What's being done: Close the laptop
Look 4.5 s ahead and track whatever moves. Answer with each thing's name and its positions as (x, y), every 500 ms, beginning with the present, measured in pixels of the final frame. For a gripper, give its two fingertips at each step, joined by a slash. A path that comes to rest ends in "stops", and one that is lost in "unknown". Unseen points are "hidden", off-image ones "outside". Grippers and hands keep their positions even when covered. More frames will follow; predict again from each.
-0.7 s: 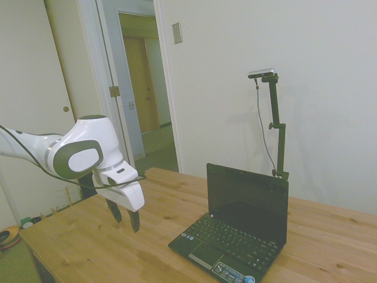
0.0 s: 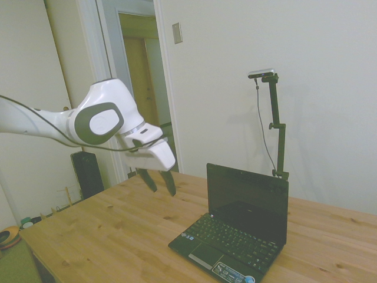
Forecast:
black laptop: (237, 225) (237, 225) (237, 225) (237, 225) (237, 225) (237, 225) (236, 225) (233, 231) (229, 241) (226, 249)
gripper: (173, 193)/(156, 190) (214, 150)/(196, 149) (259, 150)/(238, 147) (277, 173)/(256, 167) (268, 171)/(250, 165) (253, 170)/(243, 167) (239, 171)/(238, 170) (221, 180)/(221, 180) (199, 208)/(199, 208) (194, 236)/(194, 236)

